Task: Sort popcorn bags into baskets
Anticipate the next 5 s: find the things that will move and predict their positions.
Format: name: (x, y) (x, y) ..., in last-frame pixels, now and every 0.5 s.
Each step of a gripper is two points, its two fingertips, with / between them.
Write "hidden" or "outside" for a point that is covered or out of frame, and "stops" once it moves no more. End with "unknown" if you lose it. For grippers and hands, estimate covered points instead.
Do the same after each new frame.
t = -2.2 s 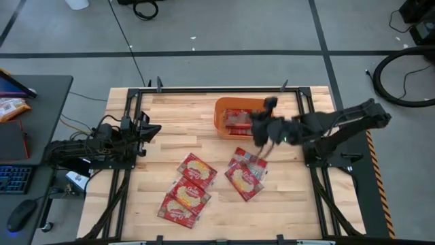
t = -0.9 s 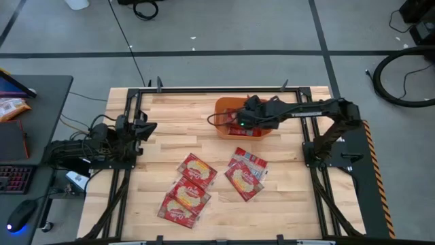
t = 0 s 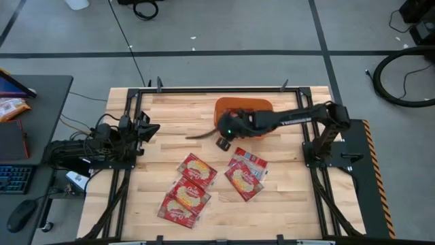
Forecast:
red popcorn bag: (244, 181) (244, 181) (244, 181) (244, 181) (244, 179) (244, 176) (244, 147) (242, 125) (243, 118) (246, 120) (248, 121)
robot's right gripper: (221, 131)/(223, 127) (224, 166)/(225, 161) (246, 180)/(250, 173) (250, 183)/(256, 176) (249, 180)/(253, 176) (250, 177)/(251, 176) (252, 148)/(253, 147) (252, 118)/(252, 117) (248, 106)/(249, 104) (248, 106)/(250, 101) (236, 130)/(238, 124)

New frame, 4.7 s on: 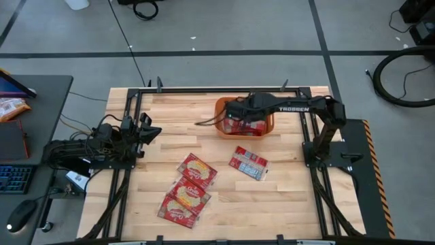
red popcorn bag: (248, 163) (248, 163) (248, 163) (248, 163) (248, 163) (242, 143) (244, 127) (245, 119) stops
robot's left gripper: (161, 129)/(161, 130) (161, 129)/(161, 130) (161, 129)/(161, 130) (161, 129)/(161, 130) (161, 129)/(161, 130) (161, 129)/(161, 130) (161, 129)/(161, 130) (161, 140)/(160, 141) (163, 149)/(162, 150) (181, 152)/(181, 153) (194, 166)/(194, 167)
robot's right gripper: (245, 113)/(247, 107) (236, 143)/(238, 138) (245, 164)/(247, 158) (247, 166)/(250, 158) (248, 164)/(248, 163) (244, 150)/(244, 150) (243, 119)/(243, 119) (247, 115)/(249, 111) (241, 134)/(243, 130) (235, 157)/(236, 153) (241, 165)/(242, 161)

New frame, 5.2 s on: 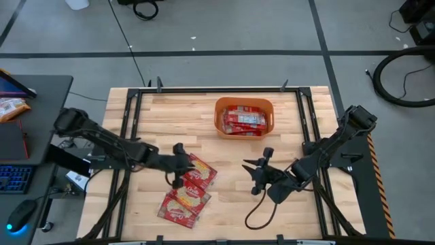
red popcorn bag: (197, 171) (197, 171) (197, 171) (197, 171) (205, 168) (230, 141) (243, 119) (240, 114) stops
robot's left gripper: (195, 168)/(195, 171) (198, 173)/(197, 182) (195, 177)/(194, 185) (193, 176)/(192, 182) (201, 176)/(201, 176) (226, 148)/(226, 149) (242, 120)/(242, 121) (240, 115)/(241, 119) (224, 163)/(223, 170) (191, 192)/(190, 200) (185, 195)/(183, 207)
robot's right gripper: (242, 165)/(243, 160) (242, 160)/(244, 156) (242, 161)/(243, 157) (242, 161)/(243, 157) (244, 158)/(246, 154) (259, 147)/(262, 143) stops

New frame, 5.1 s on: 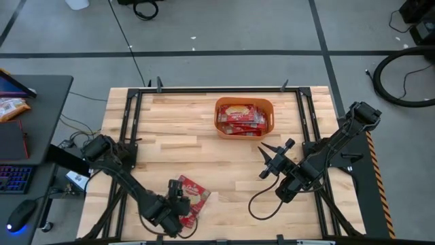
red popcorn bag: (190, 193) (190, 193) (189, 191) (204, 171) (223, 147) (242, 124) (248, 116) (243, 112) stops
robot's left gripper: (183, 196)/(181, 207) (181, 194)/(179, 204) (178, 194)/(177, 198) (191, 187)/(191, 187) (216, 146)/(216, 146) (230, 129)/(230, 129) (238, 110)/(238, 110) (236, 103)/(237, 105) (222, 161)/(220, 167) (189, 204)/(187, 211) (175, 213)/(174, 225)

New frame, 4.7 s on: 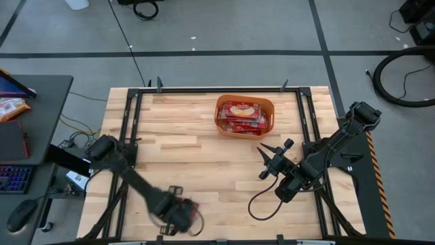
red popcorn bag: (178, 210) (178, 210) (175, 204) (181, 185) (206, 152) (239, 120) (241, 111) stops
robot's left gripper: (177, 210)/(176, 218) (177, 217)/(174, 230) (173, 212)/(172, 219) (174, 203)/(173, 205) (202, 158)/(202, 159) (230, 121)/(230, 122) (237, 111)/(237, 112) (231, 120)/(231, 126) (217, 137)/(217, 139) (197, 142)/(197, 143) (186, 142)/(186, 143)
robot's right gripper: (257, 147)/(260, 143) (257, 146)/(260, 142) (256, 146)/(259, 143) (256, 146)/(259, 143) (256, 146)/(259, 143) (256, 147)/(259, 143) (256, 147)/(259, 143) (259, 149)/(261, 145) (261, 150)/(262, 148) (257, 155)/(258, 152) (260, 145)/(262, 143)

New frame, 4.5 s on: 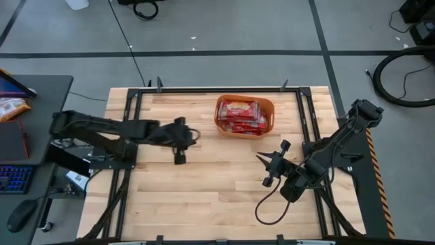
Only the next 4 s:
robot's left gripper: (197, 142)/(197, 143) (186, 142)/(186, 143) (180, 142)/(180, 142) (173, 142)/(173, 143) (167, 143)/(167, 144) stops
robot's right gripper: (257, 155)/(258, 152) (260, 145)/(262, 143) (272, 135)/(273, 133) (275, 132)/(275, 130) (279, 129)/(279, 127) (280, 121)/(280, 119) stops

